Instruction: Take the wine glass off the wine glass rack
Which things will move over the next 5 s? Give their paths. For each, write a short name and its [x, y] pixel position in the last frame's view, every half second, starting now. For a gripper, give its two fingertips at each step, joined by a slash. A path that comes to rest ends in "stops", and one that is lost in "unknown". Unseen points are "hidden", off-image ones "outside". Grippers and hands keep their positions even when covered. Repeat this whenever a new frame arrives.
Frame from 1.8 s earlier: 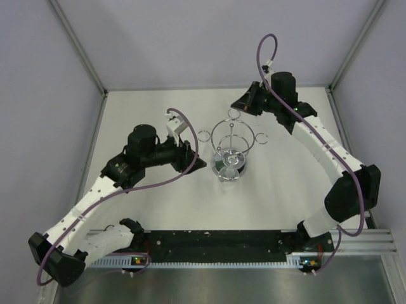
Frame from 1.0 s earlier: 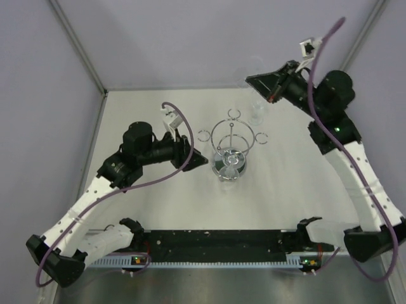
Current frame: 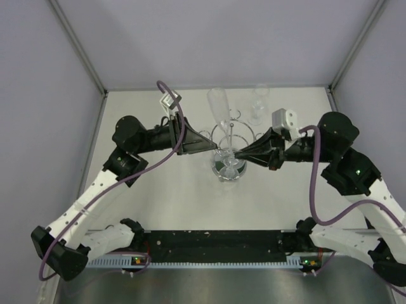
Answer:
clear champagne flute: [221, 120] [210, 122] [214, 119] [218, 113] [219, 116] [218, 134] [210, 158] [207, 165] [206, 169] [208, 173] [215, 176]
robot's left gripper: [217, 145]/[216, 144] [222, 144]/[222, 141] [222, 141]/[222, 140] [223, 140]/[223, 140] [223, 143]/[223, 143] [215, 166]/[215, 166] [203, 191]/[203, 191] [200, 197]/[200, 197] [198, 200]/[198, 200] [198, 202]/[198, 202] [202, 194]/[198, 204]
robot's right gripper: [235, 154]/[235, 153] [220, 157]/[220, 156] [217, 152]/[217, 152] [218, 152]/[218, 151] [230, 162]/[238, 139] [240, 142]/[252, 120] [228, 138]/[239, 120] [217, 147]/[227, 131] [212, 155]/[217, 145] [216, 156]/[216, 156] [221, 163]/[221, 162]

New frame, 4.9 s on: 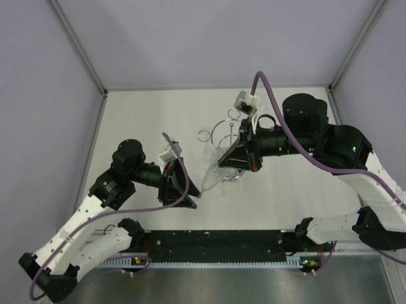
clear champagne flute: [213, 177] [230, 166] [246, 140] [241, 82] [233, 82] [232, 93] [234, 101] [235, 105] stops
robot's left gripper: [201, 196]/[198, 205] [203, 170]/[206, 178] [184, 144]/[192, 151] [185, 143]/[194, 149] [186, 148]/[194, 154] [191, 153]/[199, 159] [192, 154]/[200, 160] [192, 154]/[200, 160] [192, 154]/[200, 160] [192, 154]/[200, 160] [189, 151]/[198, 155]
robot's right gripper: [219, 162]/[219, 162] [242, 160]/[243, 159] [261, 134]/[262, 134] [252, 79]/[252, 78] [236, 66]/[237, 66] [229, 81]/[230, 81] [234, 87]/[234, 87] [233, 95]/[233, 95] [232, 95]/[235, 94] [228, 95]/[239, 92] [230, 79]/[243, 76]

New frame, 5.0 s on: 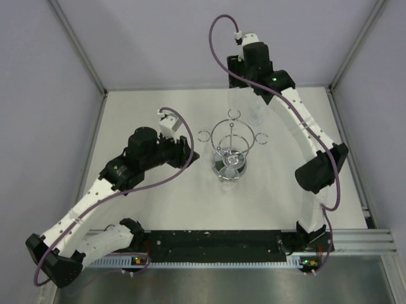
robot's left gripper: [189, 151]/[198, 155] [184, 136]/[194, 136] [196, 132]/[202, 130] [200, 134]/[205, 131] [199, 136]/[204, 133] [197, 139]/[203, 137] [200, 133]/[205, 130] [205, 130]/[209, 128] [206, 130]/[210, 128] [205, 136]/[208, 134] [205, 141]/[206, 140]
robot's right gripper: [230, 79]/[244, 76] [250, 85]/[266, 81] [253, 101]/[269, 97] [253, 102]/[269, 99] [252, 103]/[268, 99] [251, 104]/[267, 101] [251, 105]/[267, 101] [250, 107]/[266, 103] stops

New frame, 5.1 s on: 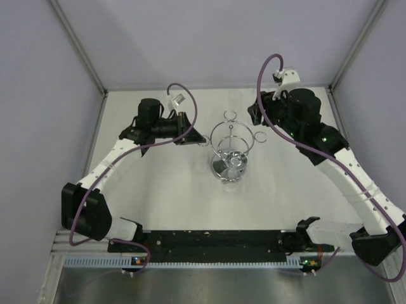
clear champagne flute: [206, 153] [202, 151] [198, 145] [191, 134] [186, 124] [184, 113] [183, 109] [183, 106] [183, 102] [192, 98] [224, 104]
robot's left gripper: [205, 141]/[206, 140] [205, 139]/[205, 139] [196, 133]/[196, 133] [187, 135]/[187, 135] [180, 135]/[180, 135] [178, 135]/[178, 135] [180, 136]/[180, 136] [181, 138]/[181, 138] [183, 139]/[183, 139] [180, 134]/[186, 150] [178, 127]/[184, 149]
robot's right gripper: [249, 108]/[264, 105] [249, 109]/[264, 106] [249, 109]/[264, 106] [244, 112]/[259, 108] [237, 117]/[248, 113] [221, 116]/[225, 118] [192, 122]/[196, 127] [178, 124]/[182, 129] [177, 126]/[177, 126] [184, 124]/[184, 124] [223, 129]/[223, 129]

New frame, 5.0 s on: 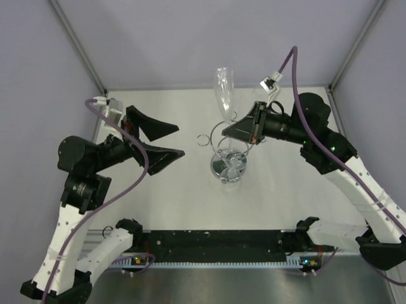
clear champagne flute: [226, 105] [236, 139] [230, 155] [225, 163] [221, 166] [215, 168] [214, 169] [212, 170] [195, 168] [175, 159] [182, 124]
robot's left gripper: [178, 127]/[184, 148] [190, 126]/[193, 130] [196, 140]/[197, 139] [197, 147]/[199, 144] [198, 152]/[200, 149] [199, 156]/[200, 155] [199, 159]/[199, 159] [198, 162]/[198, 162] [184, 165]/[184, 165] [165, 156]/[165, 156] [174, 109]/[174, 109]
robot's right gripper: [223, 131]/[224, 131] [242, 164]/[243, 164] [241, 181]/[241, 180] [242, 183]/[243, 182] [237, 183]/[237, 182] [234, 183]/[234, 182] [235, 184]/[236, 182] [235, 186]/[239, 175] [244, 180]/[250, 167] [244, 174]/[252, 162] [252, 170]/[263, 161]

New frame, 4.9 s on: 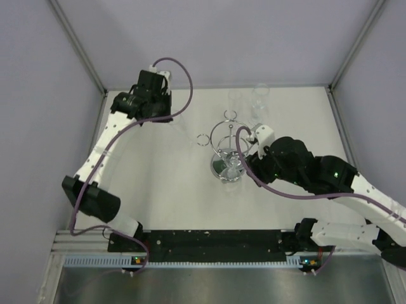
clear champagne flute: [180, 125] [190, 118] [201, 111] [201, 112] [197, 116] [195, 117] [194, 117] [192, 117] [190, 117] stops
robot's left gripper: [170, 120]/[170, 120] [186, 93]/[186, 93] [193, 100]/[193, 100] [194, 102]/[194, 102] [189, 105]/[189, 105] [187, 105]/[189, 106] [183, 105]/[192, 107] [183, 102]/[194, 104] [175, 95]/[187, 97] [170, 92]/[183, 93] [182, 113]/[198, 115]
robot's right gripper: [248, 171]/[259, 162] [256, 171]/[268, 164] [254, 177]/[265, 169] [252, 178]/[263, 171] [252, 179]/[263, 171] [251, 180]/[262, 172] [250, 181]/[261, 173] [249, 182]/[260, 174] [248, 180]/[259, 173] [246, 171]/[258, 164] [242, 165]/[256, 160]

